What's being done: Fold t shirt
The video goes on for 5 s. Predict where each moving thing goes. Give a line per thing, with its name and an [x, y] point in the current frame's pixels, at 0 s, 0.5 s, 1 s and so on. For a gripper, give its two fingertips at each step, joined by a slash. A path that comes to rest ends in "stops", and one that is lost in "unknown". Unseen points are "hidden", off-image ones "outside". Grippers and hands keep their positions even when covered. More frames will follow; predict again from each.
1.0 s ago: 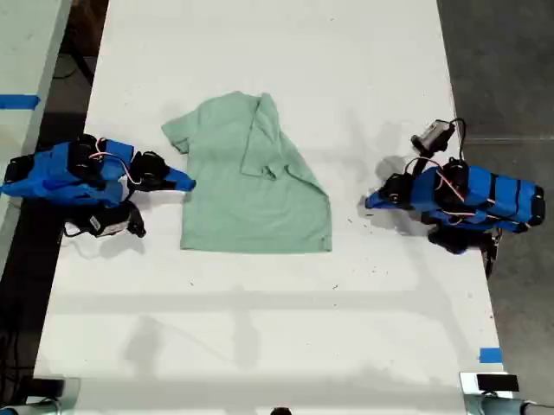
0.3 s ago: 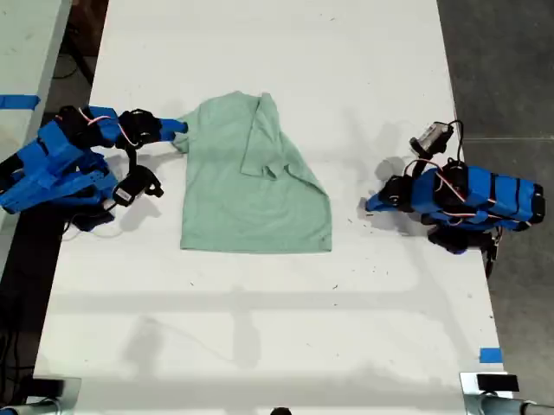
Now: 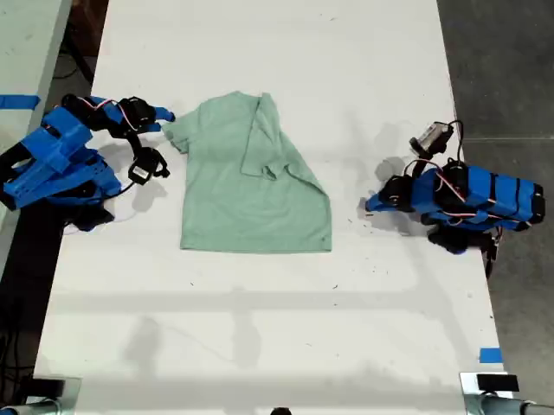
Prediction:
robot's left gripper: [166, 121]/[173, 117] [169, 126]/[177, 121] [197, 114]/[198, 114] [253, 130]/[253, 130] [232, 103]/[233, 103] [204, 142]/[204, 142] [197, 170]/[197, 170] stops

